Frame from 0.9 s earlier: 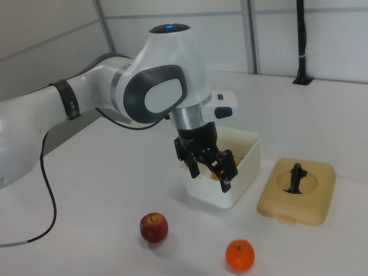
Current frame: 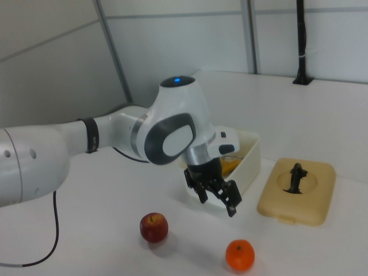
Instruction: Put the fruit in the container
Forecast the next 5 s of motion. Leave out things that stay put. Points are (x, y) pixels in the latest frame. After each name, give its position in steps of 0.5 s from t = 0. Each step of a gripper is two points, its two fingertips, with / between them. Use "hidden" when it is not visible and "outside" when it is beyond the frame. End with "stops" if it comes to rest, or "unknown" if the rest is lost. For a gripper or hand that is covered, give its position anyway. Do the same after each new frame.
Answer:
orange: (240, 255) (240, 255) (240, 255) (241, 237) (240, 215) (233, 204) (225, 192) (219, 182) stops
red apple: (154, 228) (154, 228) (154, 228) (154, 228) (154, 228) (154, 228) (154, 228) (154, 228) (154, 228) (154, 228) (163, 208)
gripper: (232, 213)/(206, 201) (244, 237)/(219, 226) (250, 253)/(225, 244) (250, 261)/(229, 255) (247, 212)/(228, 201) (223, 172)/(208, 160) (217, 177)/(202, 163) (208, 176)/(192, 163) (169, 200)/(152, 190) (164, 224)/(146, 215) (168, 236)/(150, 229)

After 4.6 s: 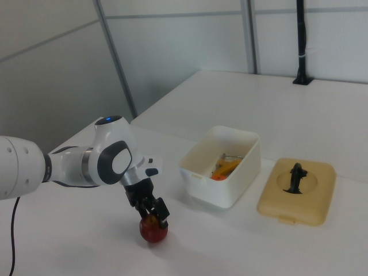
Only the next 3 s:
red apple: (154, 228) (165, 202) (176, 177) (189, 157) (207, 159) (224, 161) (235, 162)
gripper: (165, 226)/(147, 218) (168, 236)/(151, 230) (180, 194)/(164, 185) (202, 169)/(188, 156) (213, 168)/(199, 151) (210, 175)/(195, 161) (189, 184)/(167, 175)

